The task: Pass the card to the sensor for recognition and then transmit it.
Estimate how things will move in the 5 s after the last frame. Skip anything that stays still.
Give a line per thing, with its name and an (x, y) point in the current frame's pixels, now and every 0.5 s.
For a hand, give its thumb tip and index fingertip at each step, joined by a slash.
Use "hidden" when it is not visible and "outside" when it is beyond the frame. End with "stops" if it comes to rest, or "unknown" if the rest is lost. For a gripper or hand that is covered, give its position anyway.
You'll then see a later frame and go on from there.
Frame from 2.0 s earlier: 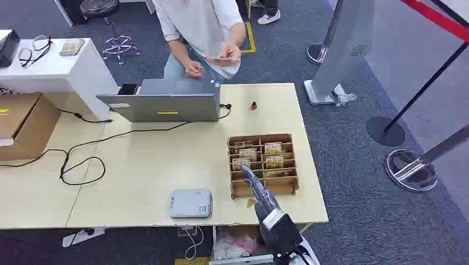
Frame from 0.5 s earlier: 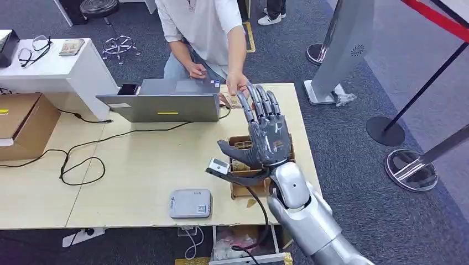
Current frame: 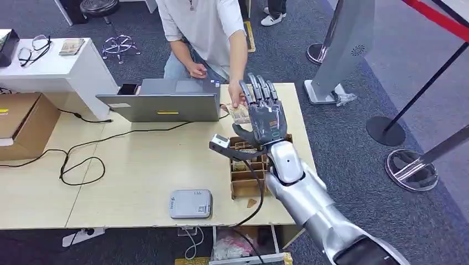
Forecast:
yellow printed card: (241, 114) (238, 113) (240, 113) (233, 115) (216, 139) (197, 168) (191, 185) (188, 199) (195, 195) stops
robot hand: (234, 126)/(241, 81) (243, 119)/(240, 94) (243, 114)/(240, 102) (234, 117)/(232, 106) (218, 141)/(218, 126) (199, 169)/(204, 151) (193, 185)/(197, 167) (189, 197)/(193, 181) (193, 196)/(196, 183) stops
human hand on the right: (235, 105)/(243, 108) (237, 108)/(243, 110) (238, 107)/(232, 116) (184, 18)/(176, 21) (171, 1)/(162, 2) (169, 1)/(160, 2) (206, 41)/(204, 42) (254, 92)/(260, 92) (264, 102)/(271, 102) stops

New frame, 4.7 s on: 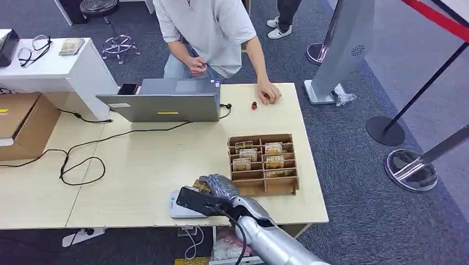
yellow printed card: (199, 190) (194, 194) (187, 197) (185, 197) (192, 193) (200, 190) (201, 173) (203, 152) (205, 131) (239, 66) hidden
robot hand: (196, 193)/(200, 179) (192, 196)/(194, 182) (185, 199)/(187, 186) (183, 200)/(185, 187) (191, 196)/(194, 181) (200, 192)/(202, 177) (203, 176)/(205, 161) (205, 156)/(209, 140) (207, 136)/(213, 120) (239, 69)/(244, 57) (229, 73)/(228, 46)
human hand on the right: (264, 102)/(272, 102) (264, 102)/(272, 102) (264, 102)/(272, 102) (264, 102)/(272, 102) (264, 102)/(272, 102) (264, 102)/(272, 102) (259, 91)/(264, 96) (253, 78)/(255, 89) (247, 66)/(245, 82) (241, 73)/(229, 87) (231, 65)/(220, 73)

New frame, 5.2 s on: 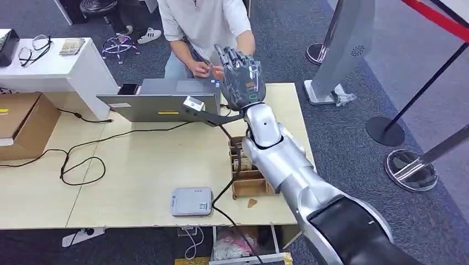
robot hand: (221, 83)/(216, 46) (212, 92)/(218, 44) (211, 103)/(225, 49) (232, 127)/(247, 84) (251, 152)/(269, 109) (284, 184)/(302, 141) (286, 191)/(301, 147) (287, 191)/(295, 147) (278, 182)/(279, 140) (275, 181)/(275, 139) (274, 178)/(272, 146)
human hand on the left: (209, 68)/(208, 73) (205, 69)/(204, 74) (195, 74)/(190, 81) (194, 75)/(187, 83) (195, 75)/(188, 83) (196, 70)/(196, 75) stops
human hand on the right: (226, 63)/(213, 69) (231, 54)/(221, 59) (246, 68)/(243, 76) (251, 85)/(254, 93) (255, 87)/(260, 97) (256, 89)/(265, 91) stops

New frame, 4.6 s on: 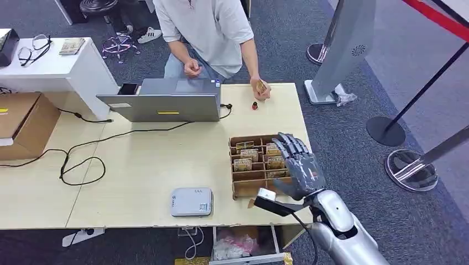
robot hand: (275, 181)/(274, 139) (273, 178)/(272, 147) (272, 175)/(269, 156) (270, 173)/(265, 153) (269, 169)/(264, 148) (267, 167)/(262, 148) (267, 167)/(261, 148) (268, 166)/(263, 147) (272, 170)/(267, 149) stops

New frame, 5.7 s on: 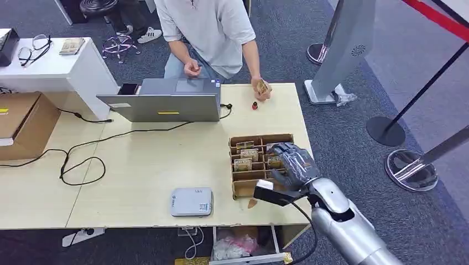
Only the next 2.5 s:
yellow printed card: (275, 163) (277, 165) (282, 158) (293, 127) (278, 95) (247, 84)
robot hand: (273, 171)/(267, 150) (273, 169)/(270, 157) (276, 156)/(276, 147) (289, 126)/(288, 116) (272, 96)/(271, 87) (240, 88)/(238, 78)
human hand on the right: (258, 89)/(267, 90) (258, 89)/(266, 90) (258, 89)/(267, 89) (269, 77)/(267, 88) (276, 69)/(260, 101) (264, 75)/(249, 105)

